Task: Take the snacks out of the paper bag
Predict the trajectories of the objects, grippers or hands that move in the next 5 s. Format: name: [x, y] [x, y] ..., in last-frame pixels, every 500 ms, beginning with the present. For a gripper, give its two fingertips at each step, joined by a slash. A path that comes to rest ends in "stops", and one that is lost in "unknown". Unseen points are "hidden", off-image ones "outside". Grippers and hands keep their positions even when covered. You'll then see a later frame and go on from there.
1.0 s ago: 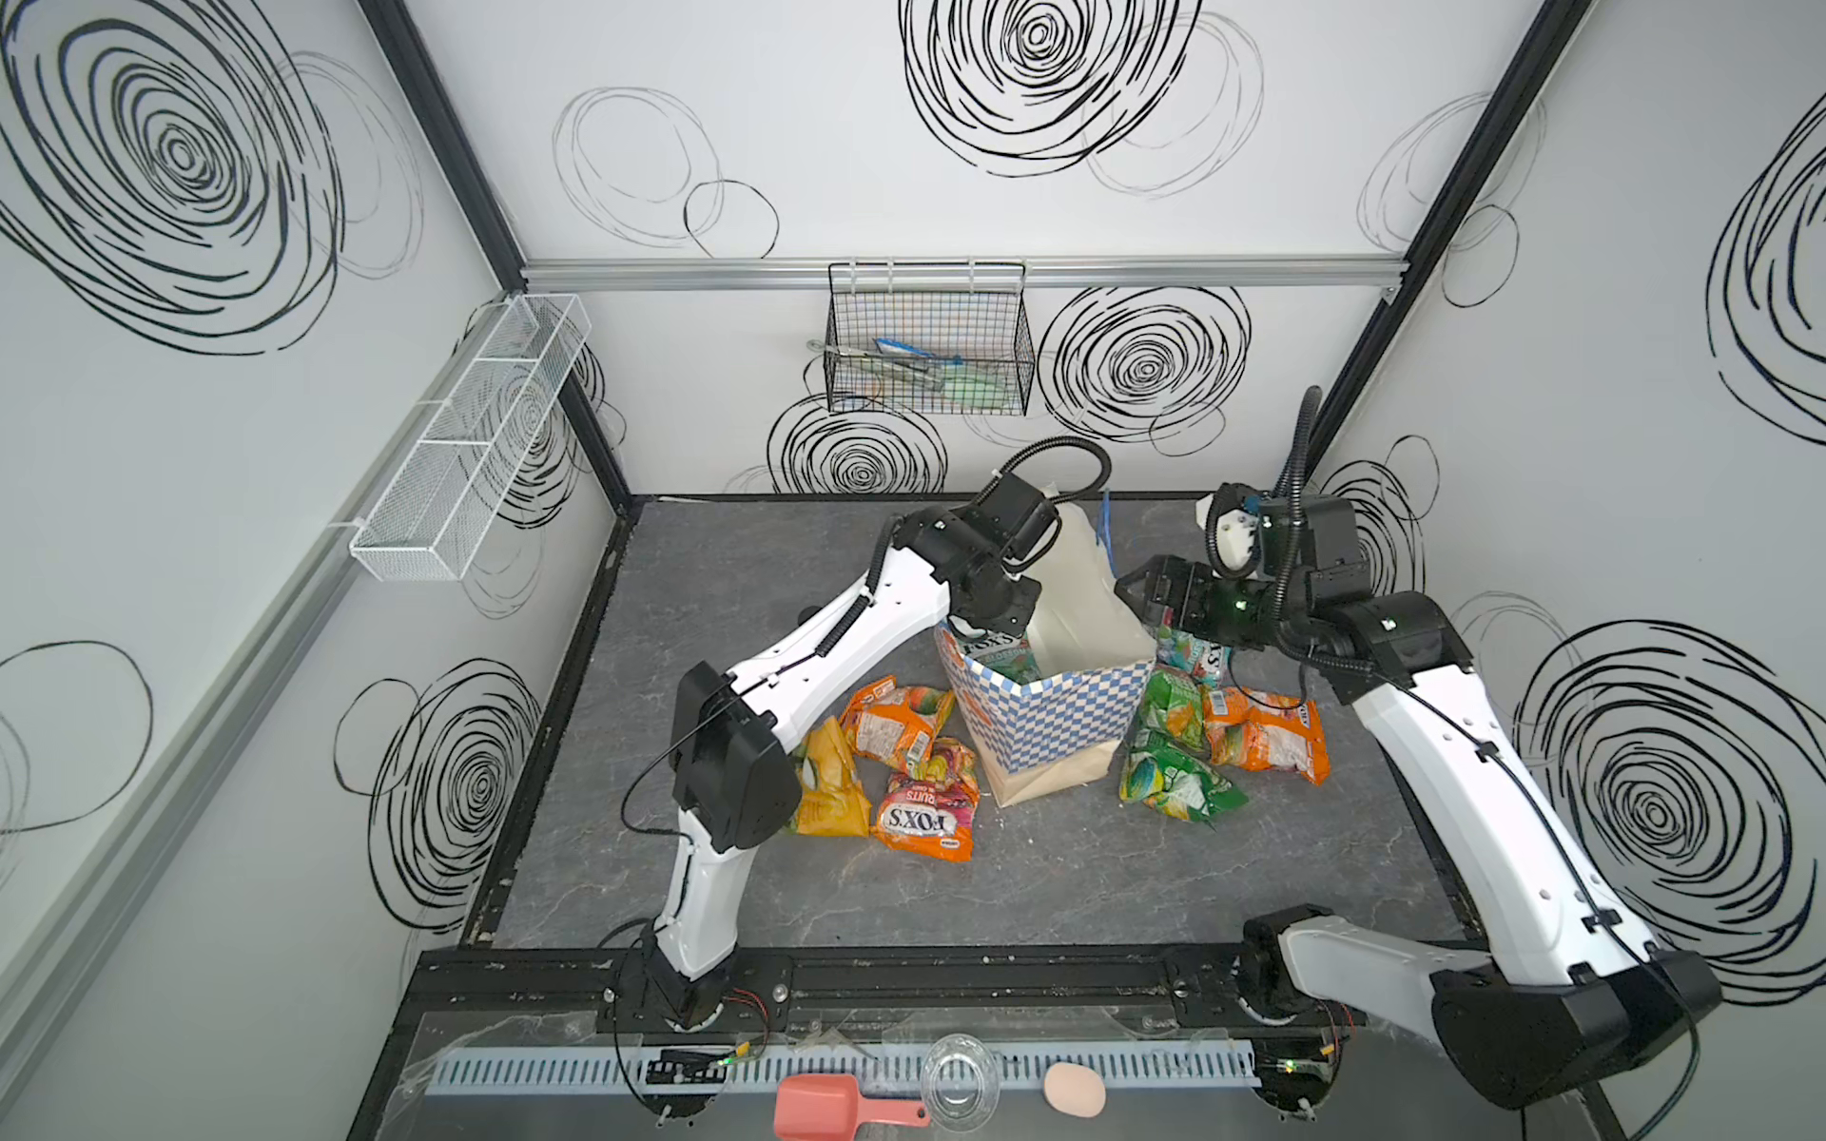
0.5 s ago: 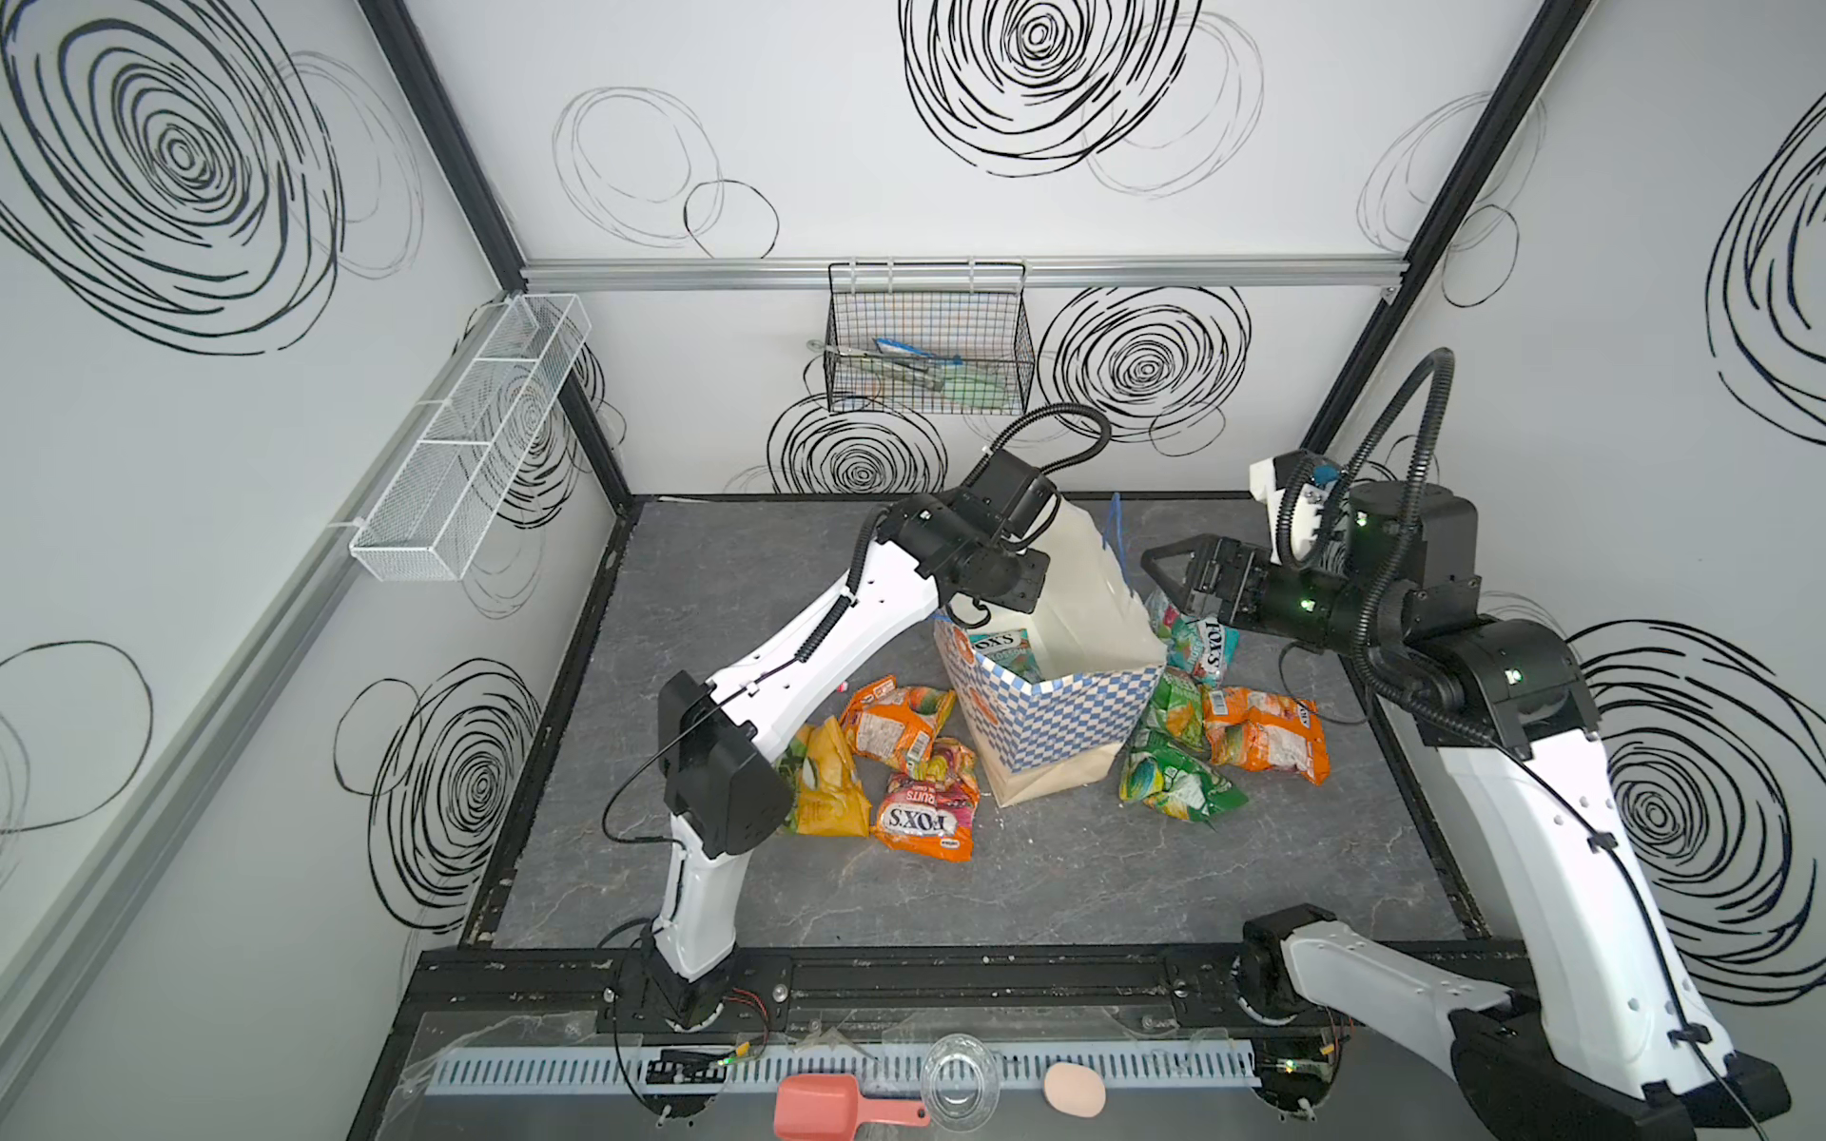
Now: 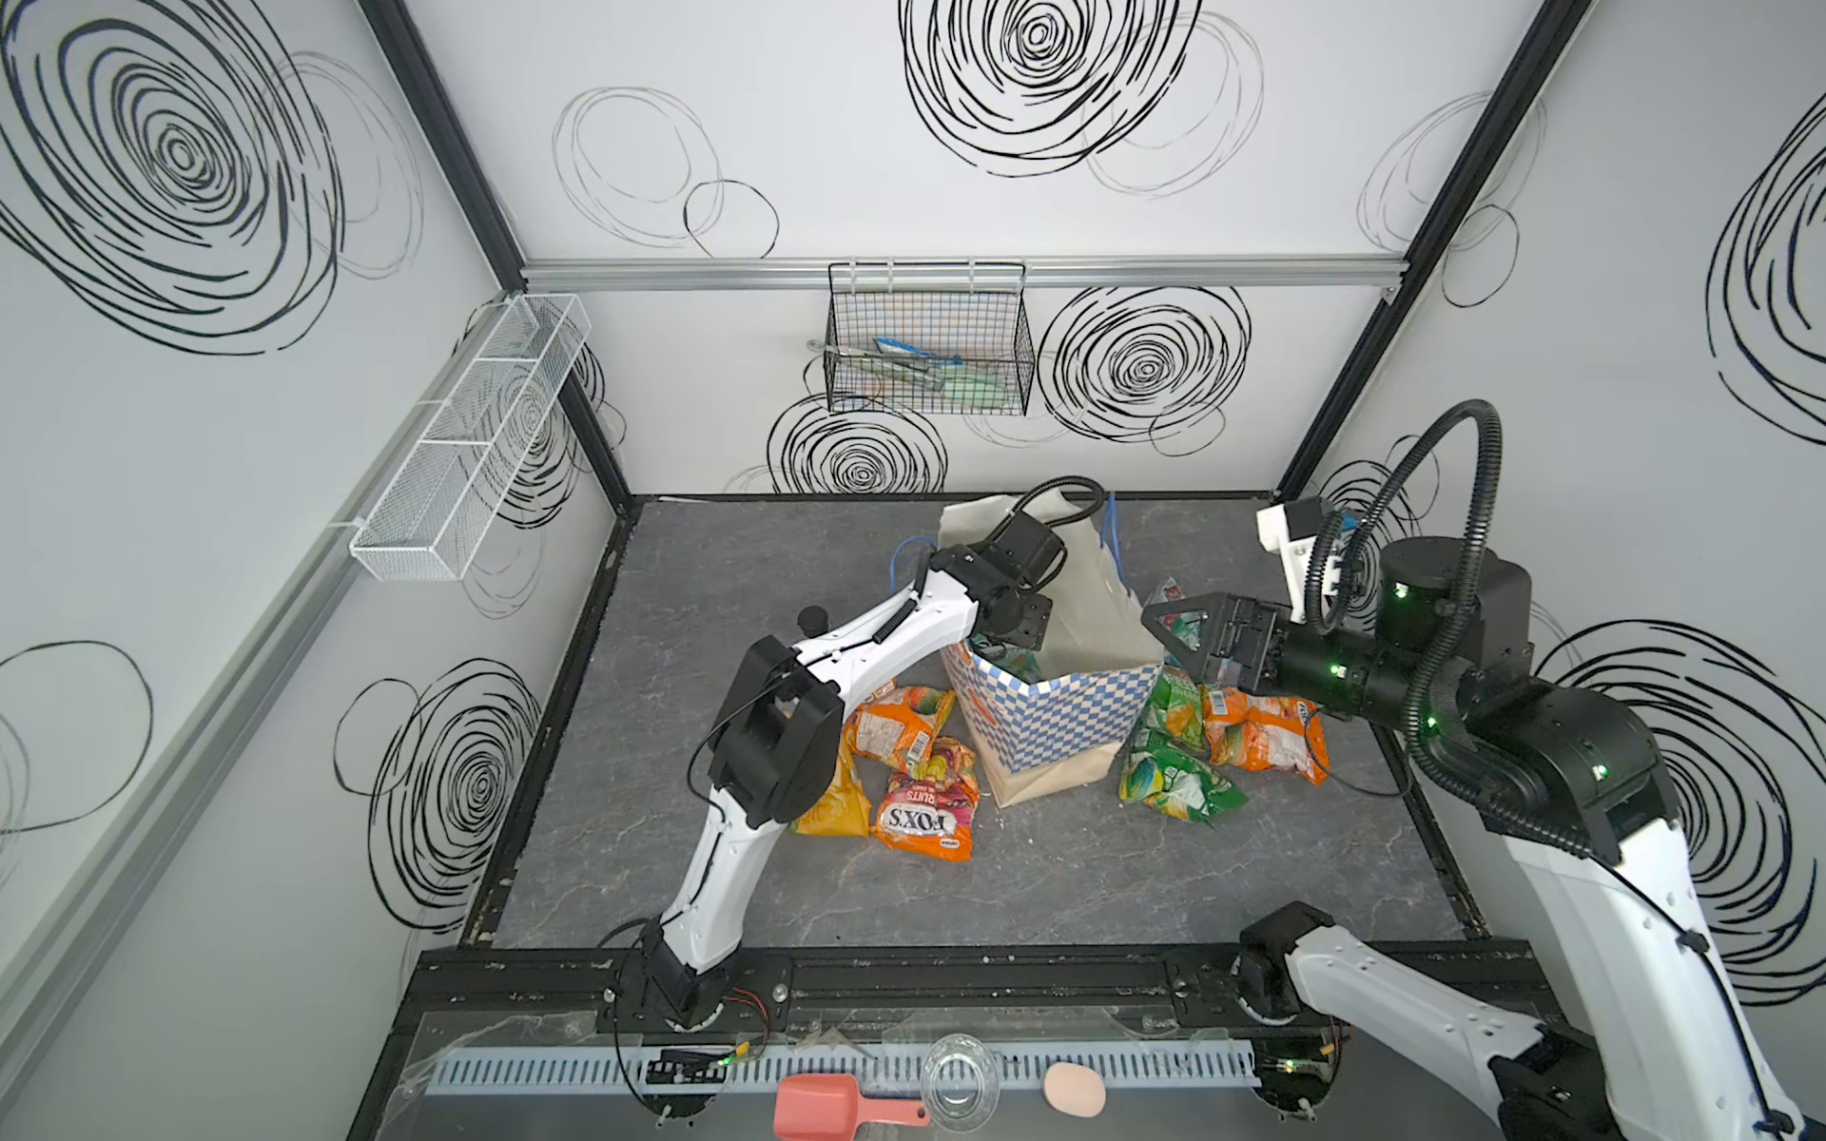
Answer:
blue checkered paper bag: [1047, 650] [1028, 649] [1016, 648] [1014, 648] [1013, 648] [1014, 648] [1021, 649] [1041, 655] [1036, 644] [1026, 626] [1024, 619]
teal Fox's candy packet: [1010, 667] hidden hidden hidden hidden hidden hidden [1007, 655] [1007, 620] [1013, 578] [1043, 510]
robot's left gripper: [989, 615]/[1034, 627] [988, 641]/[1041, 653] [988, 661]/[1047, 675] [990, 667]/[1036, 680] [1012, 672]/[1020, 675] [1012, 669]/[1021, 671] [1002, 662]/[1011, 664] [1004, 624]/[1013, 625] [1018, 568]/[1028, 569] [1013, 557]/[1023, 558] [1045, 467]/[1057, 467]

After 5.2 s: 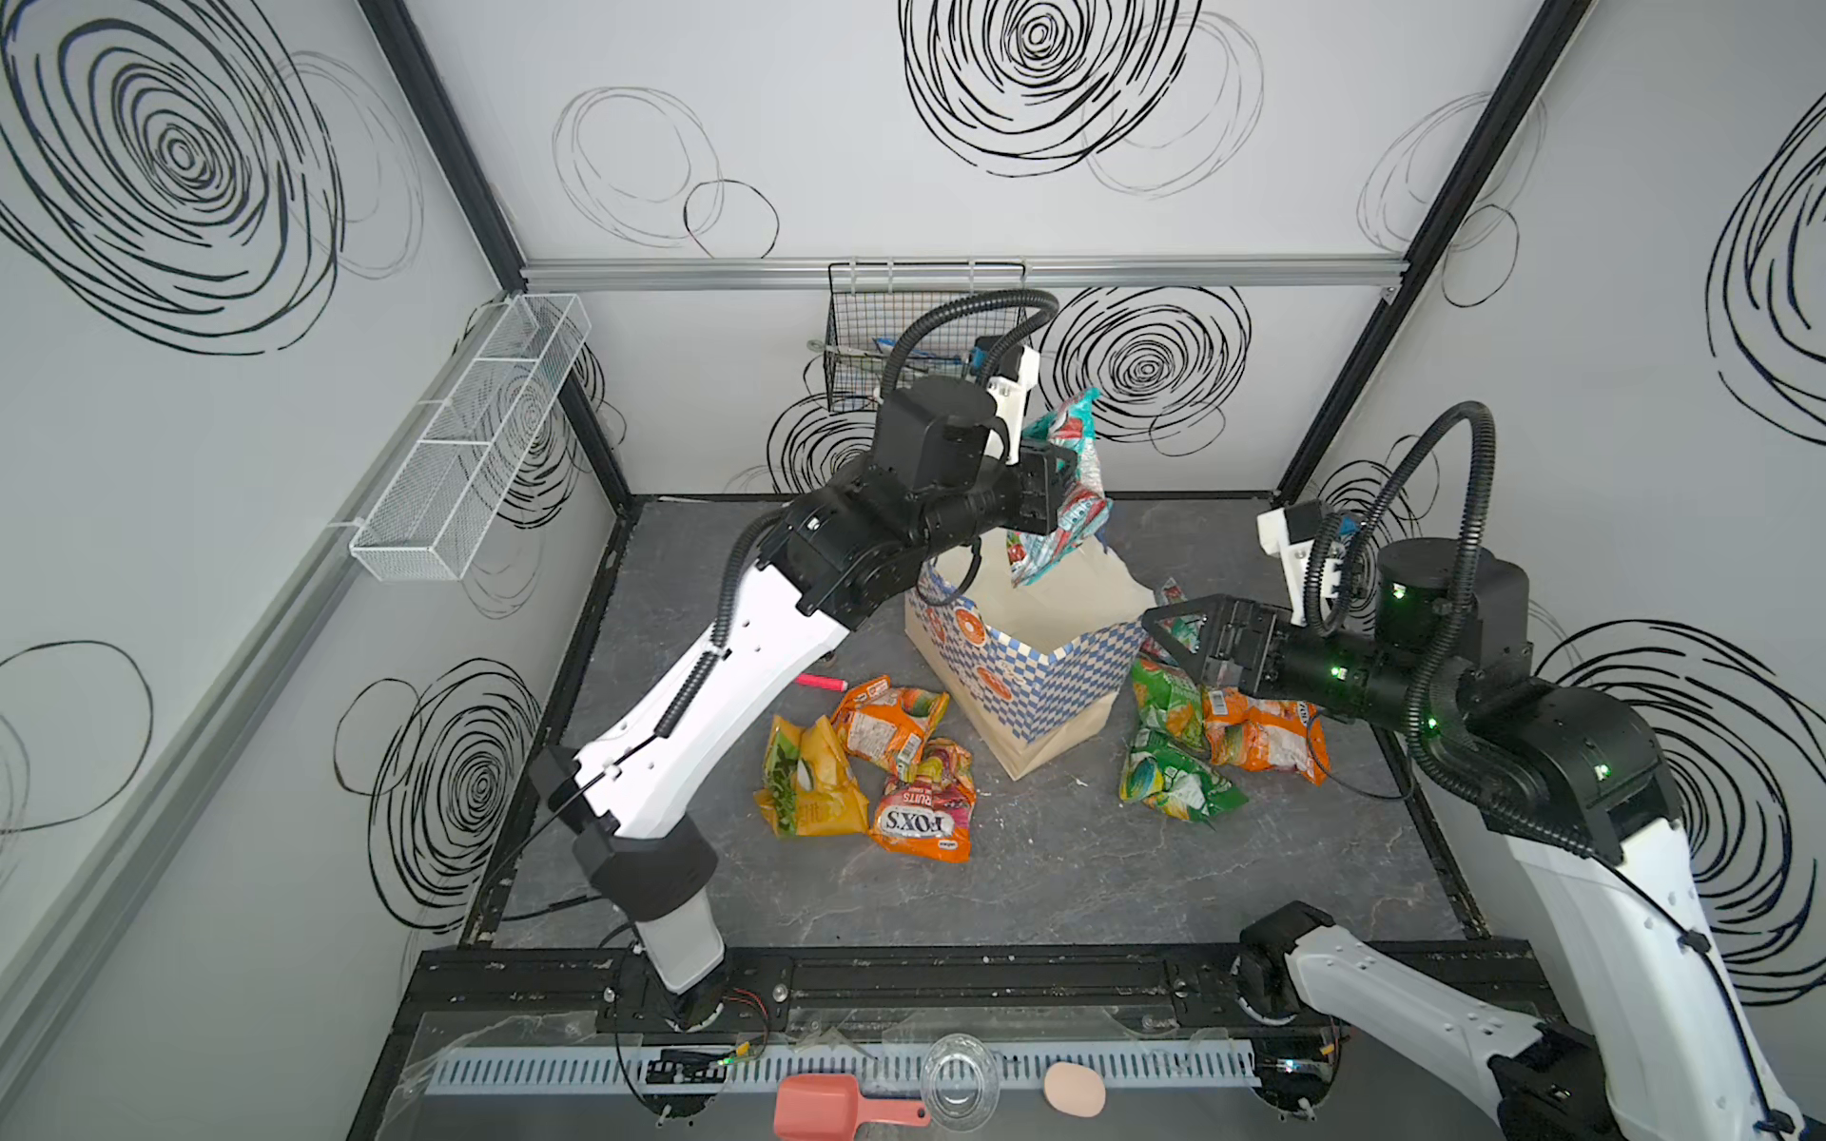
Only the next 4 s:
teal Fox's candy packet: [1059, 485] [1024, 747] [1047, 827] [1058, 815] stops
robot's left gripper: [1063, 462]/[1076, 463] [1021, 722]/[1030, 733] [1050, 808]/[1056, 820] [1103, 787]/[1107, 799] [1120, 741]/[1140, 784] [959, 627]/[1037, 690] [659, 670]/[742, 653] [654, 733]/[725, 714] [666, 696]/[736, 680]
robot's right gripper: [1147, 621]/[1205, 628] [1185, 671]/[1250, 681] [1207, 715]/[1274, 733] [1221, 728]/[1289, 748] [1221, 727]/[1291, 747] [1194, 684]/[1266, 706] [1247, 659]/[1314, 699] [1217, 666]/[1282, 691] [1184, 637]/[1249, 648]

